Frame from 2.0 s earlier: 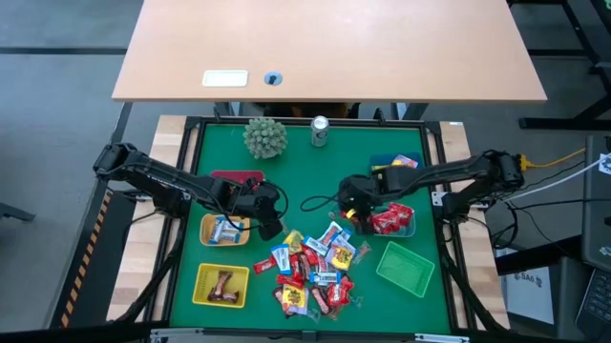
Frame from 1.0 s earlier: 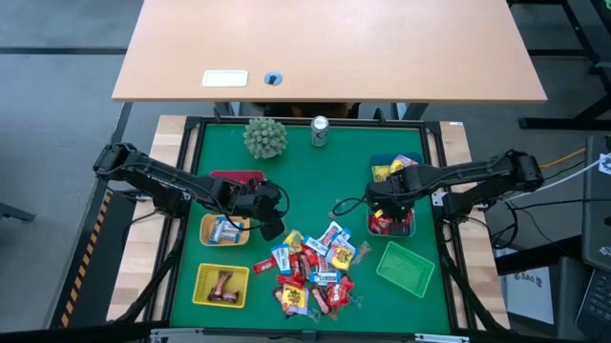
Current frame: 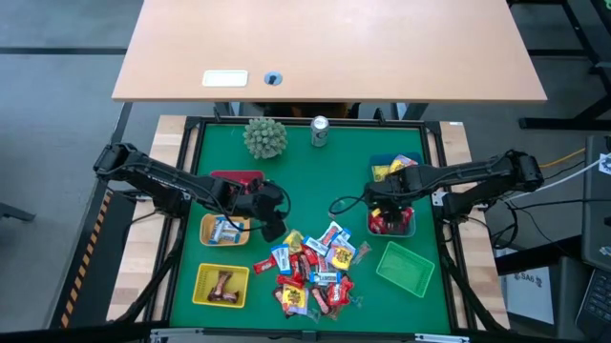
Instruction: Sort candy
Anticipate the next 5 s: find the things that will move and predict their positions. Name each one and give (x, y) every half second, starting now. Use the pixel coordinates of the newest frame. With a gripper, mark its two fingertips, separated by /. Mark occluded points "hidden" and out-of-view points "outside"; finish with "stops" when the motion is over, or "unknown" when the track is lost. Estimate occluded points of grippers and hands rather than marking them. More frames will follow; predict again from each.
clear wrapped hard candy: (285, 229) hidden hidden hidden hidden hidden hidden hidden hidden (382, 250) (396, 260)
robot's left gripper: (284, 205)/(288, 214) (289, 219)/(289, 230) (288, 224)/(287, 234) (286, 226)/(285, 235) (286, 229)/(286, 232) (299, 229)/(299, 229) (328, 225)/(328, 225) (335, 229)/(335, 229) (365, 249)/(365, 249) (384, 255)/(384, 255) (398, 263)/(398, 263)
robot's right gripper: (386, 218)/(387, 207) (379, 218)/(380, 207) (378, 218)/(378, 207) (376, 218)/(376, 207) (368, 219)/(368, 207) (355, 218)/(355, 206) (339, 216)/(337, 204) (349, 228)/(343, 216) (364, 222)/(359, 211) (363, 213)/(359, 200) (363, 213)/(359, 200)

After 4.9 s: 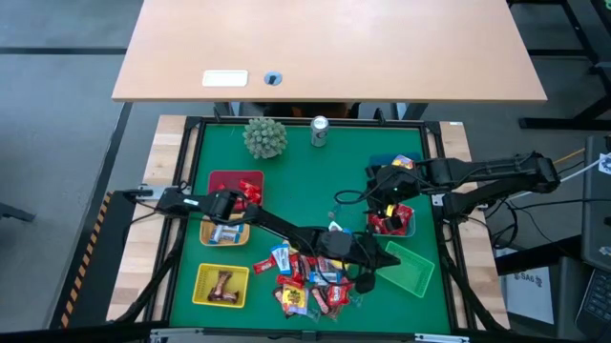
robot's left gripper: (399, 264)/(399, 264) (396, 264)/(396, 264) (397, 259)/(397, 259) (394, 263)/(394, 263) (394, 262)/(394, 267) (393, 251)/(392, 260) (349, 229)/(347, 238) (289, 231)/(290, 239) (261, 257)/(263, 265) (262, 263)/(264, 270) (268, 259)/(271, 266)

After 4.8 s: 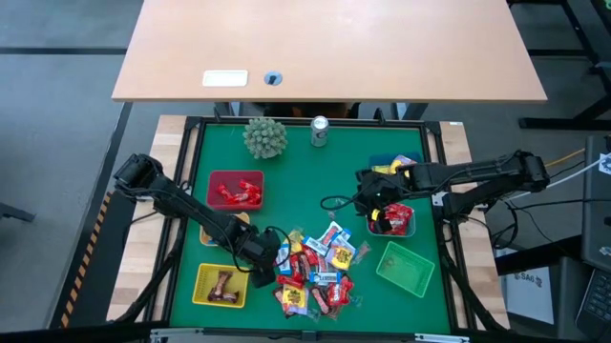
small red wrapped candy: hidden hidden (266, 264) hidden hidden hidden hidden hidden (250, 198) hidden (247, 195)
robot's left gripper: (268, 261)/(270, 268) (268, 261)/(271, 268) (266, 262)/(268, 270) (268, 263)/(270, 270) (272, 268)/(273, 272) (291, 265)/(292, 269) (284, 222)/(285, 226) (244, 184)/(245, 188) (235, 180)/(237, 190) (258, 189)/(261, 199) (291, 213)/(293, 224)
robot's right gripper: (356, 215)/(352, 203) (356, 215)/(352, 203) (355, 215)/(352, 203) (355, 215)/(352, 203) (355, 215)/(352, 203) (355, 215)/(352, 203) (355, 215)/(352, 203) (355, 215)/(352, 203) (355, 215)/(351, 203) (345, 210)/(342, 198) (343, 213)/(338, 201)

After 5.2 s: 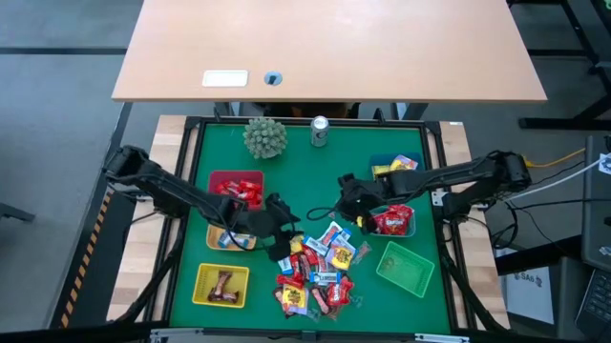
robot's right gripper: (343, 215)/(338, 204) (342, 210)/(337, 200) (341, 214)/(335, 204) (341, 215)/(336, 207) (341, 213)/(339, 209) (345, 209)/(343, 206) (350, 229)/(349, 226) (393, 257)/(392, 254) (404, 263)/(403, 259) (405, 267)/(402, 256) (405, 268)/(402, 254)

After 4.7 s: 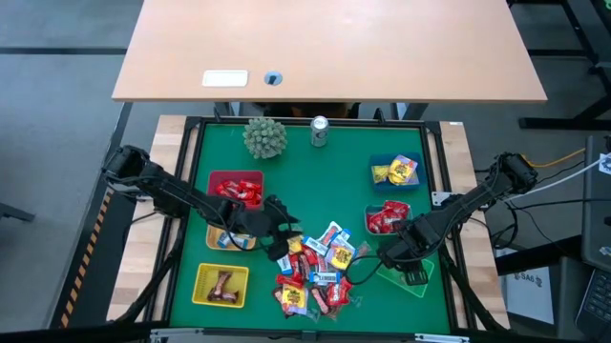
robot's left gripper: (300, 223)/(302, 233) (297, 226)/(300, 236) (314, 235)/(316, 245) (296, 233)/(299, 243) (293, 234)/(297, 243) (294, 236)/(296, 241) (298, 239)/(298, 240) (312, 239)/(312, 240) (330, 234)/(330, 234) (337, 235)/(337, 236) (340, 237)/(340, 237)
robot's right gripper: (405, 268)/(402, 254) (404, 267)/(401, 254) (403, 268)/(399, 254) (402, 268)/(399, 255) (402, 268)/(399, 255) (401, 269)/(397, 255) (398, 265)/(395, 252) (366, 249)/(360, 235) (351, 236)/(347, 223) (348, 236)/(344, 222) (347, 232)/(346, 227)

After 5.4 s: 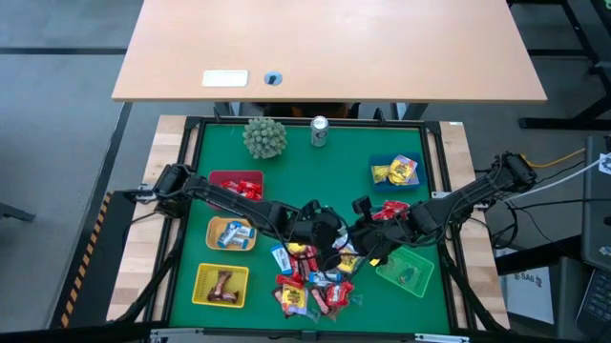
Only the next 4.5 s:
robot's left gripper: (340, 236)/(340, 236) (337, 238)/(338, 244) (301, 228)/(302, 234) (282, 231)/(283, 237) (293, 236)/(295, 242) stops
robot's right gripper: (347, 230)/(347, 229) (353, 230)/(353, 230) (386, 243)/(386, 243) (407, 259)/(407, 258) (412, 259)/(412, 259) (410, 258)/(409, 255) (410, 262)/(408, 250) (399, 259)/(396, 247) (362, 258)/(358, 246) (354, 270)/(348, 258)

